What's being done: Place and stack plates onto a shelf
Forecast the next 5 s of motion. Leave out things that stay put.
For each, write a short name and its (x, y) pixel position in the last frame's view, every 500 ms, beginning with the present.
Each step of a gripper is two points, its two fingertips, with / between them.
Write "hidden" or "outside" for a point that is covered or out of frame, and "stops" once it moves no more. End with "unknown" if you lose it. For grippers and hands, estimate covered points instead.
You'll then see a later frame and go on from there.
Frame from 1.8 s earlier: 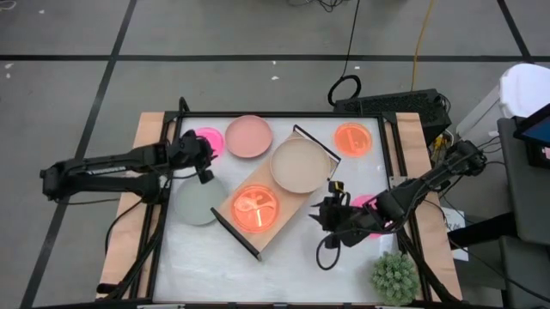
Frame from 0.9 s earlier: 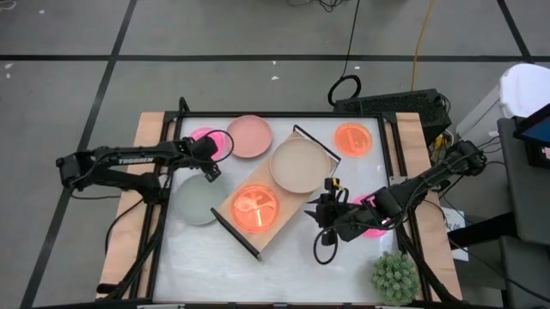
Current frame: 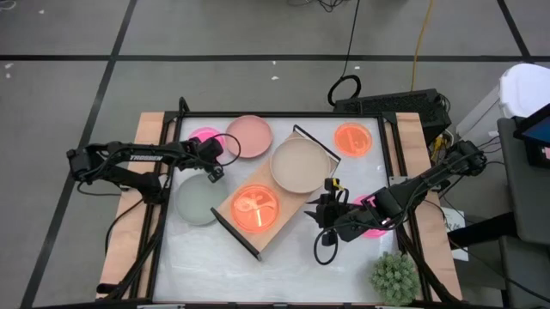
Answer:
translucent pink divided plate: (205, 144) (205, 145) (209, 142) (216, 141) (225, 150) (234, 165) (244, 185) (250, 199) (254, 202) stops
robot's left gripper: (212, 159)/(214, 161) (212, 158)/(212, 158) (213, 156)/(213, 156) (216, 158)/(216, 158) (216, 160)/(216, 160) (219, 178)/(219, 178) (223, 200)/(223, 200) (228, 213)/(228, 213) (233, 215)/(233, 215) (236, 214)/(236, 214) (240, 211)/(237, 215)

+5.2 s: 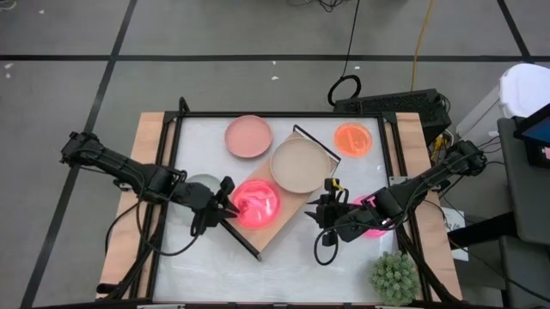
robot's left gripper: (240, 212)/(237, 216) (241, 213)/(239, 217) (232, 200)/(230, 205) (231, 192)/(229, 197) (232, 187)/(230, 192) stops
robot's right gripper: (305, 211)/(305, 204) (305, 211)/(305, 204) (310, 222)/(310, 215) (325, 235)/(327, 229) (341, 228)/(344, 224) (353, 230)/(357, 227) (351, 225)/(356, 222) (353, 224)/(356, 222) (353, 224)/(353, 224) stops

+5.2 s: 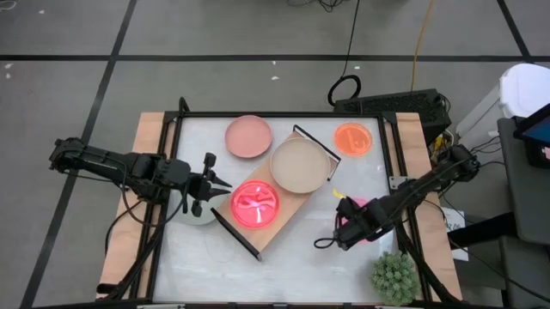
translucent pink divided plate: (359, 219) (357, 220) (357, 219) (359, 217) (358, 215) (353, 219) (348, 223) (346, 224) (346, 224) (347, 221) (345, 218)
robot's right gripper: (354, 225)/(354, 225) (337, 236)/(339, 234) (342, 231)/(347, 225) (345, 228)/(347, 226) (345, 228)/(345, 228) (344, 233)/(344, 233) (346, 233)/(346, 233) (339, 240)/(339, 240) (337, 248)/(339, 239) (340, 243)/(340, 235) (341, 238)/(341, 238)

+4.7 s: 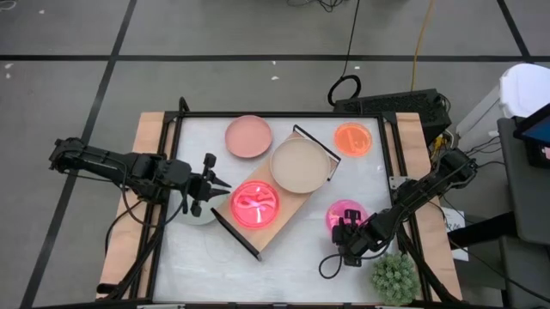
translucent pink divided plate: (347, 221) (344, 218) (346, 217) (347, 210) (344, 207) (341, 201) (338, 193) (334, 184) (323, 179) (302, 179) (279, 184)
robot's right gripper: (341, 240)/(341, 236) (342, 239)/(342, 239) (347, 234)/(347, 234) (348, 224)/(348, 224) (346, 223)/(346, 223) (351, 221)/(351, 221) (353, 215)/(353, 215) (347, 206)/(347, 206) (328, 205)/(328, 205) (312, 202)/(312, 202) (290, 204)/(290, 204)

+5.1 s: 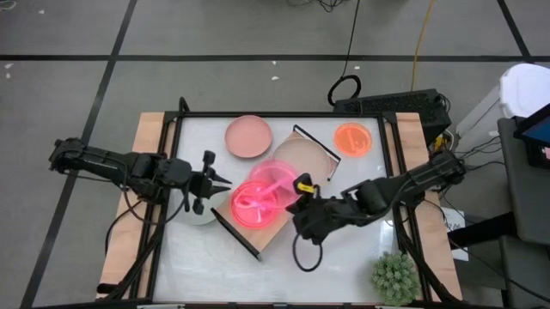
translucent pink divided plate: (274, 185) (265, 193) (256, 200) stops
robot's left gripper: (232, 183)/(231, 188) (231, 176)/(230, 181) (231, 175)/(230, 180) (231, 175)/(230, 180) (231, 175)/(230, 180) (231, 175)/(230, 180) (223, 176)/(223, 181) (207, 177)/(207, 182) (198, 195)/(197, 199) (195, 210)/(194, 215) (200, 220)/(200, 225)
robot's right gripper: (286, 206)/(286, 206) (273, 212)/(273, 212) (268, 218)/(268, 218) (267, 220)/(267, 220) (267, 221)/(266, 219) (269, 224)/(266, 216) (275, 232)/(273, 223) (282, 242)/(280, 233) (286, 242)/(284, 233) stops

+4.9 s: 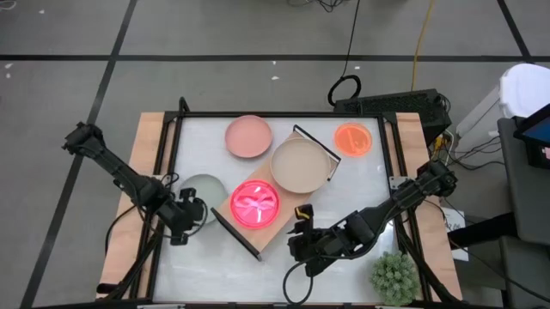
pale green plate: (200, 199) (200, 199) (200, 199) (201, 196) (204, 189) (201, 175) (202, 158) (219, 145) (243, 142) (265, 153) (284, 154)
robot's left gripper: (200, 221)/(199, 225) (201, 221)/(201, 225) (201, 221)/(201, 226) (201, 219)/(201, 224) (204, 215)/(204, 215) (207, 196)/(208, 196) (206, 184)/(206, 184) (215, 174)/(215, 174) (237, 171)/(237, 172) (250, 180)/(249, 181) (266, 182)/(266, 182)
robot's right gripper: (288, 242)/(287, 233) (290, 245)/(288, 236) (290, 245)/(288, 236) (289, 245)/(288, 236) (289, 245)/(288, 236) (290, 245)/(289, 236) (293, 247)/(292, 238) (295, 247)/(293, 237) (300, 239)/(300, 230) (299, 225)/(299, 224) (312, 217)/(312, 217)

